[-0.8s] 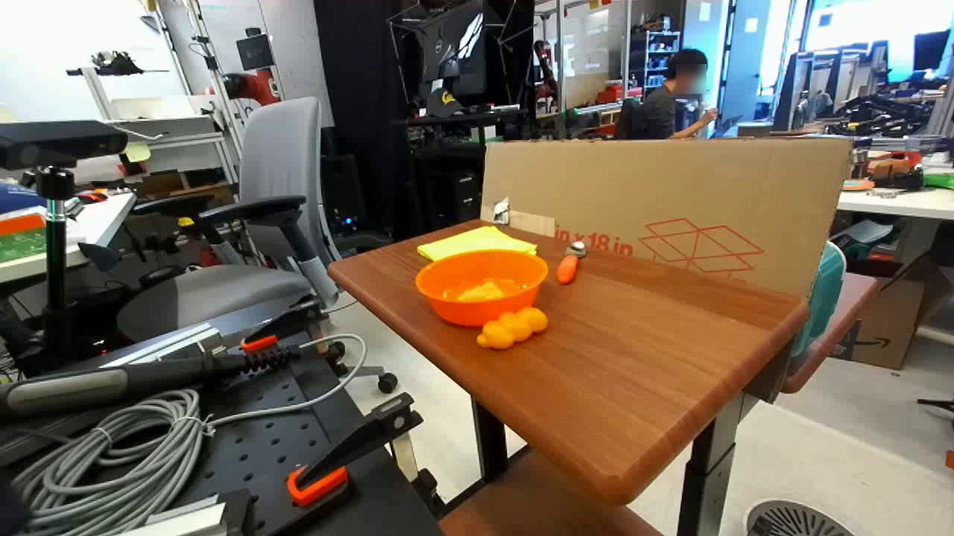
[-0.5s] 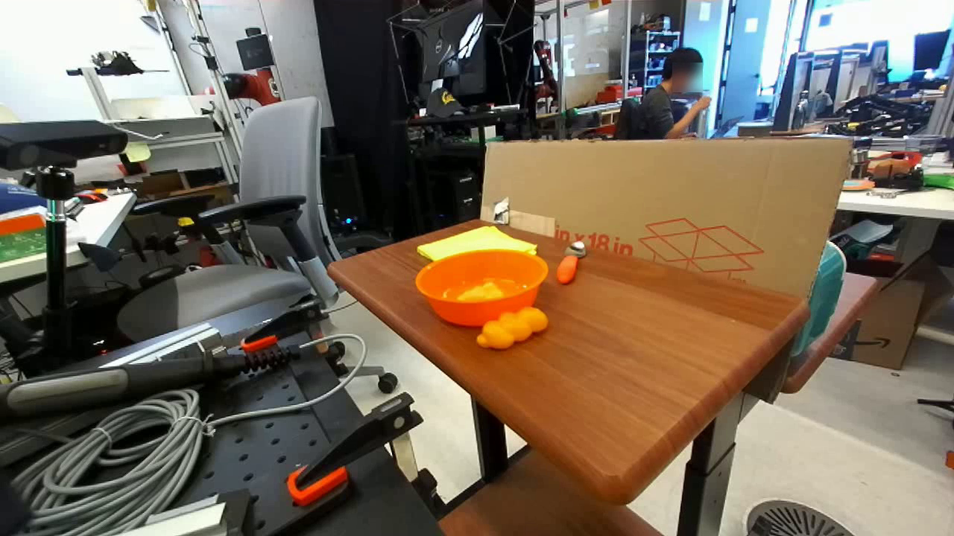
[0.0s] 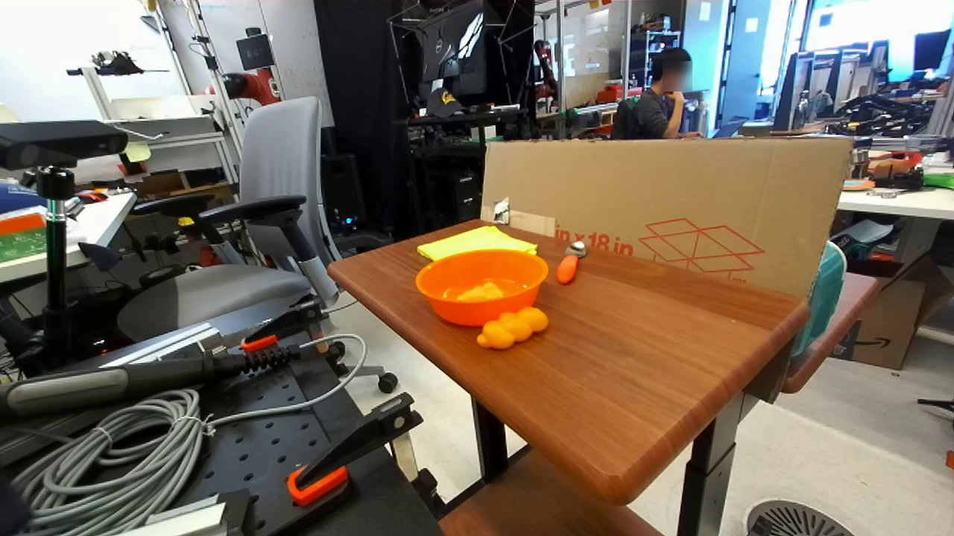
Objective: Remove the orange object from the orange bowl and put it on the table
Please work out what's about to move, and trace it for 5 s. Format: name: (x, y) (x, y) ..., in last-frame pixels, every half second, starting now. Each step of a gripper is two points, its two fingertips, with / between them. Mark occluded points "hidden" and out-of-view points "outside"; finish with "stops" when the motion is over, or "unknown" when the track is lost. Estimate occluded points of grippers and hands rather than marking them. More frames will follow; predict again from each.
gripper: outside (290, 22)/(294, 17) (355, 86)/(361, 74) (412, 144)/(418, 126) (449, 200)/(453, 177) (460, 241)/(465, 216) (467, 264)/(473, 238) (470, 287)/(476, 261) (482, 305)/(487, 277) (492, 307)/(493, 292) (494, 303)/(494, 292)

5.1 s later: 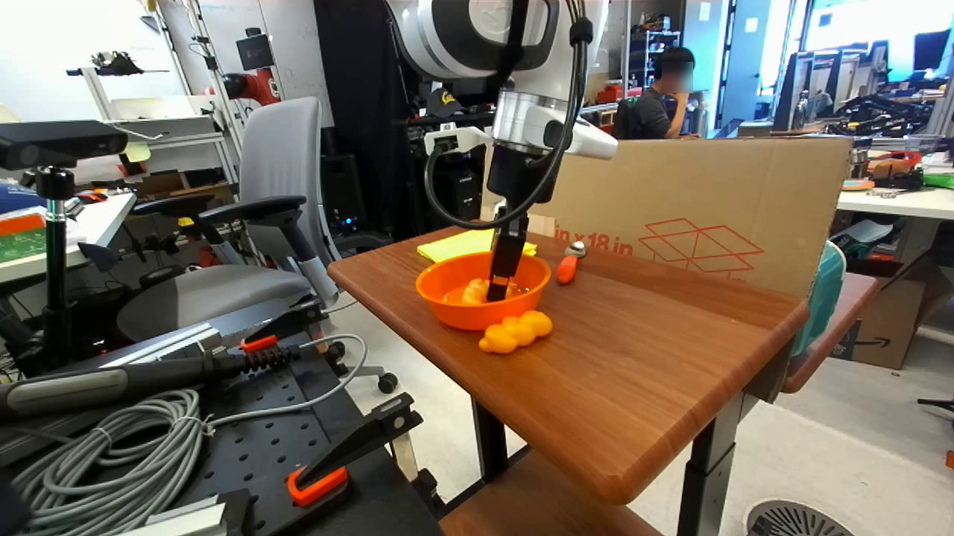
orange toy croissant: (486, 292) (486, 246) (512, 183) (575, 168) (625, 211) (657, 259) (642, 284) (638, 290) stops
gripper: (495, 300)/(495, 290) (496, 255)/(495, 246) (523, 189)/(520, 182) (591, 171)/(585, 164) (659, 221)/(651, 211) (675, 275)/(670, 264) (654, 300)/(652, 289) (649, 300)/(646, 284) (657, 292)/(653, 267) (666, 236)/(659, 213) (642, 217)/(638, 196)

